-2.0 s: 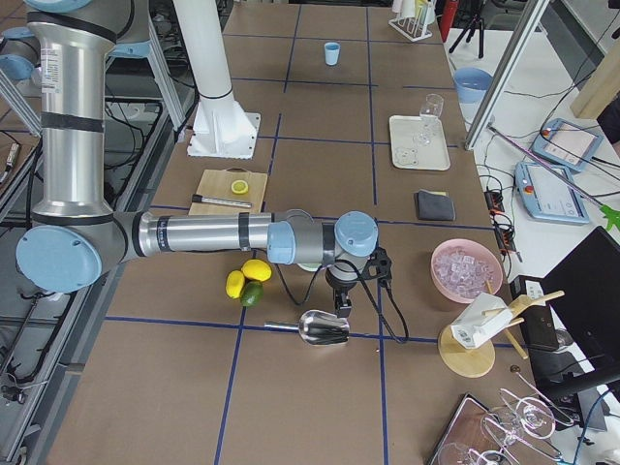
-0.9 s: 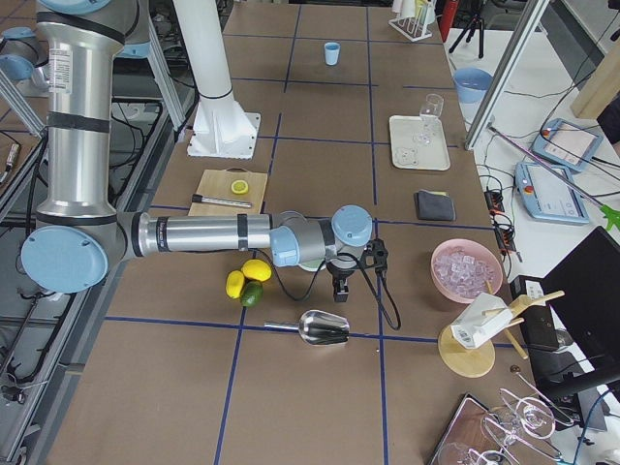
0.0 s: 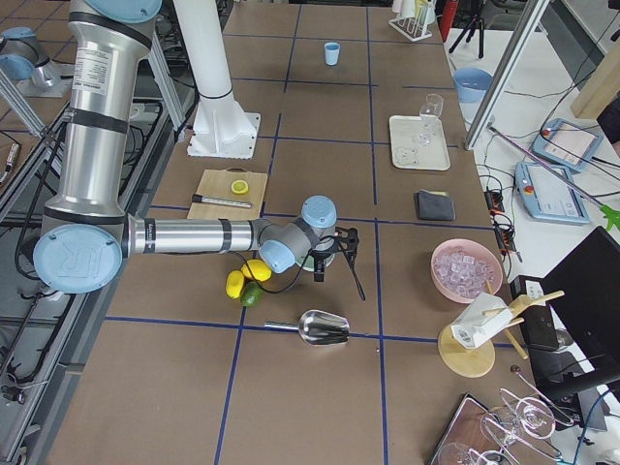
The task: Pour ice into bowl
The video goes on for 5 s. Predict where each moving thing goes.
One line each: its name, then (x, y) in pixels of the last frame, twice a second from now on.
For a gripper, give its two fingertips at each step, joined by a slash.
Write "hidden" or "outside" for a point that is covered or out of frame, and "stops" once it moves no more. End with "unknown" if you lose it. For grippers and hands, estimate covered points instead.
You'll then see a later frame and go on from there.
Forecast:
pale green bowl: (315, 255) (318, 241) (322, 228) (325, 203) (327, 160) (330, 116) (330, 108) (330, 109) (330, 110) (330, 110) hidden
robot's left gripper: outside outside outside outside outside outside outside outside/(338, 3) (347, 5)/(339, 12) (345, 9)/(336, 14) (337, 27)/(332, 31)
robot's right gripper: (322, 250)/(320, 277) (313, 255)/(312, 276) (313, 261)/(313, 263) (325, 200)/(325, 202) (323, 141)/(322, 142) (322, 119)/(322, 120) (320, 119)/(319, 120) (330, 108)/(323, 121) (339, 111)/(329, 129) (340, 119)/(329, 137) (346, 123)/(336, 142)

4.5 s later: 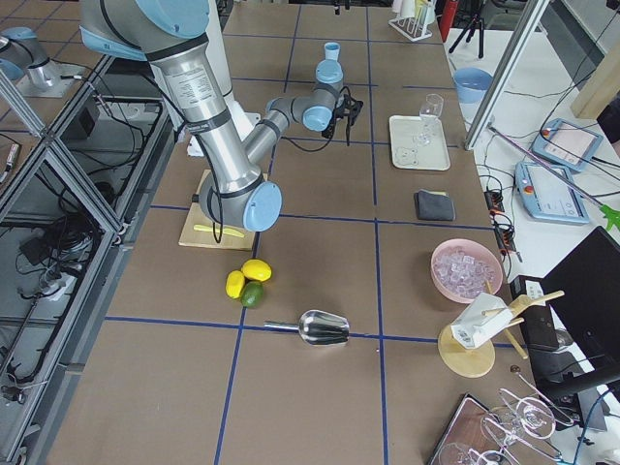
robot's left gripper: (346, 9)/(336, 14) (337, 26)/(332, 30) (331, 37)/(329, 44) (326, 35)/(324, 44) (321, 40)/(318, 49) (320, 43)/(318, 52) (324, 47)/(323, 56) (326, 52)/(325, 61) (327, 53)/(326, 63) (332, 52)/(332, 63) (337, 53)/(337, 63)
robot's right gripper: (340, 118)/(329, 137) (345, 123)/(335, 142) (351, 126)/(341, 146) stops

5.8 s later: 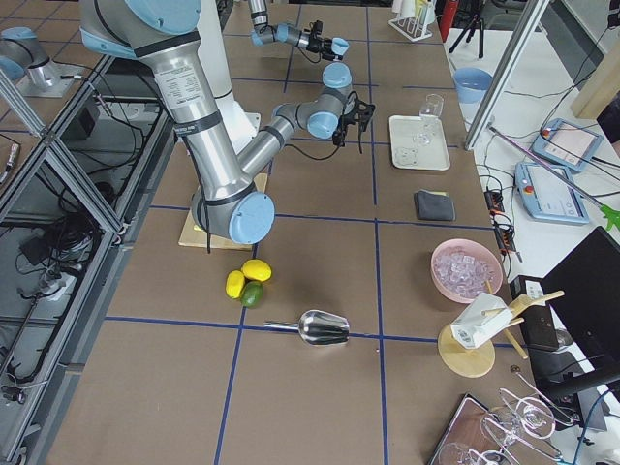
light blue cup: (338, 48) (335, 57) (331, 65) (328, 74) (328, 81) (328, 83) hidden hidden (336, 75) (336, 70) (337, 65)
robot's left gripper: (342, 50)/(341, 58) (345, 48)/(343, 57) (341, 65)/(336, 77) (337, 74)/(332, 88) (337, 77)/(332, 91) (338, 77)/(334, 88) (339, 79)/(335, 88) (340, 76)/(337, 82) (340, 71)/(337, 79) (341, 66)/(338, 78) (344, 60)/(339, 74)

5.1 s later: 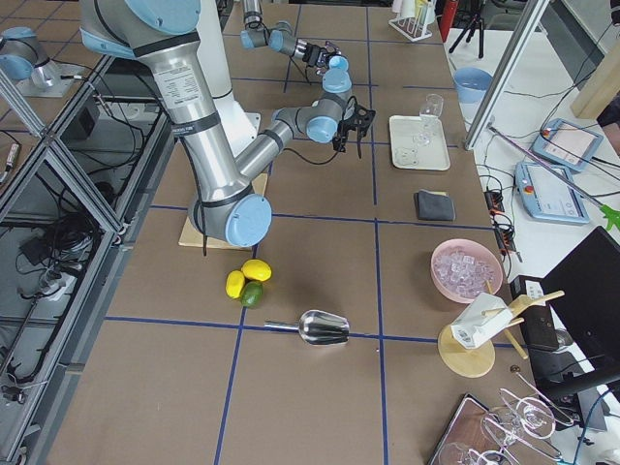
light blue cup: (337, 65) (340, 48) (343, 39) (345, 31) (346, 33) (342, 39) (339, 45) (336, 47) (334, 49) stops
robot's left gripper: (343, 58)/(339, 72) (343, 46)/(341, 58) (348, 36)/(350, 45) (347, 30)/(351, 38) (346, 33)/(351, 40) (345, 39)/(349, 46) (341, 44)/(344, 51) (338, 47)/(340, 54) (337, 49)/(339, 55) (335, 48)/(338, 58) (332, 46)/(335, 56)

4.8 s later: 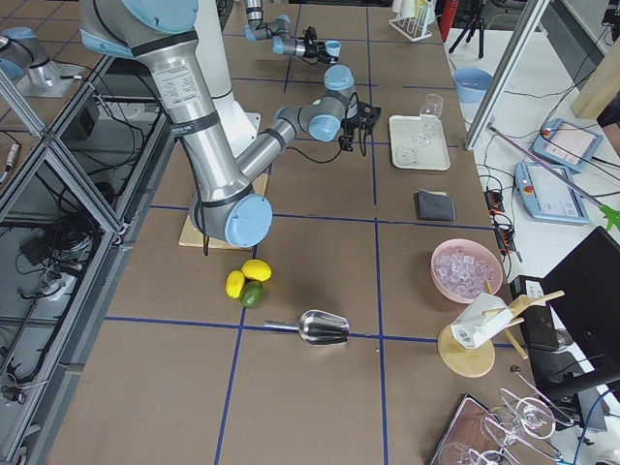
robot's left gripper: (333, 48)/(336, 58) (331, 41)/(333, 52) (331, 35)/(333, 45) (331, 29)/(333, 40) (334, 22)/(333, 33) (343, 13)/(340, 26) (354, 1)/(349, 15) outside/(349, 7) outside/(344, 3) outside outside
robot's right gripper: (360, 130)/(350, 150) (359, 126)/(349, 147) (359, 127)/(348, 148) (357, 128)/(347, 148) (355, 126)/(345, 146) (352, 125)/(343, 145) (351, 124)/(342, 144) (344, 114)/(335, 134) (332, 107)/(324, 126) (329, 103)/(322, 121) (329, 110)/(323, 125)

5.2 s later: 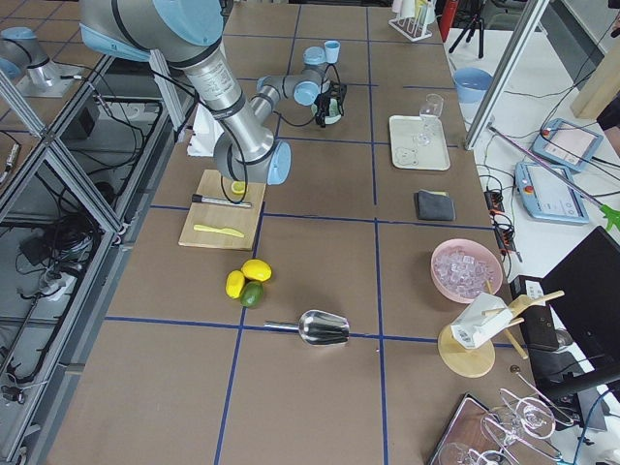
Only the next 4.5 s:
pale green bowl: (327, 112) (329, 124) (331, 136) (332, 151) (333, 193) (332, 224) (330, 233) (328, 243) stops
robot's right gripper: (326, 113)/(322, 127) (324, 120)/(324, 122) (328, 125)/(328, 126) (331, 165)/(331, 166) (335, 213)/(335, 214) (331, 246)/(331, 247) (329, 259)/(329, 260) (329, 259)/(329, 261) (327, 257)/(328, 259) (328, 243)/(330, 256)

